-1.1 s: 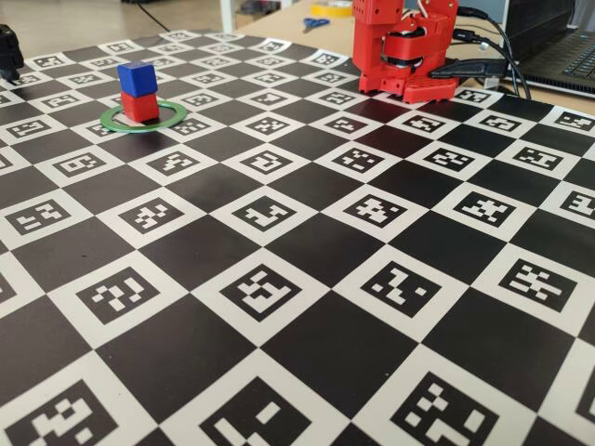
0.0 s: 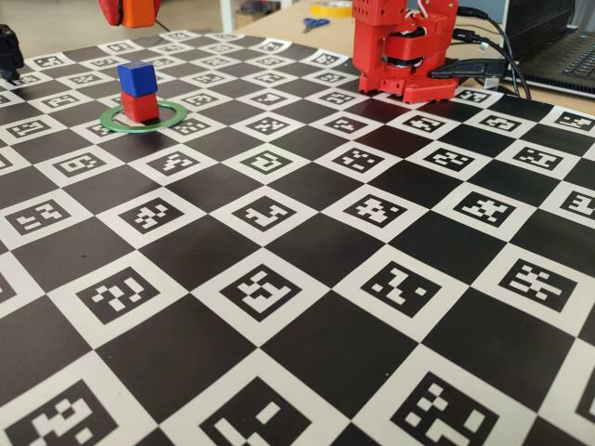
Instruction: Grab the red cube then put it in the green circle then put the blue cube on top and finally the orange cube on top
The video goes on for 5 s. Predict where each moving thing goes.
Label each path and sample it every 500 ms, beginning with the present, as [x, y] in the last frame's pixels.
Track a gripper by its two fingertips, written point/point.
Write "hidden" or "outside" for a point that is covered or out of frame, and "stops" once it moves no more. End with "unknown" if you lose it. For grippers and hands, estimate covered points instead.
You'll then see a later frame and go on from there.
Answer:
orange cube: [139, 10] [128, 22] [126, 30] [135, 44] [136, 47] stops
red robot gripper: [115, 25]/[152, 21] [106, 37]/[144, 34] [104, 45]/[142, 41] [115, 60]/[151, 55] [115, 62]/[152, 57] [116, 65]/[153, 60] [97, 62]/[154, 60] [64, 55]/[154, 59] outside outside outside

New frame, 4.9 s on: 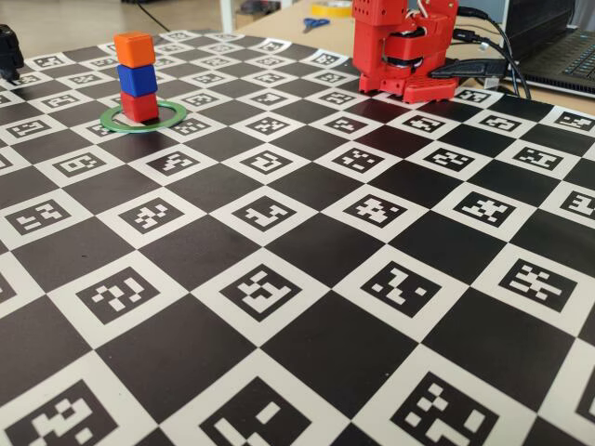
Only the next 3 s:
red robot gripper: outside outside [273, 43]/[274, 41] [294, 90]/[291, 89] [316, 110]/[310, 109] [324, 110]/[318, 110] [323, 110]/[316, 110]

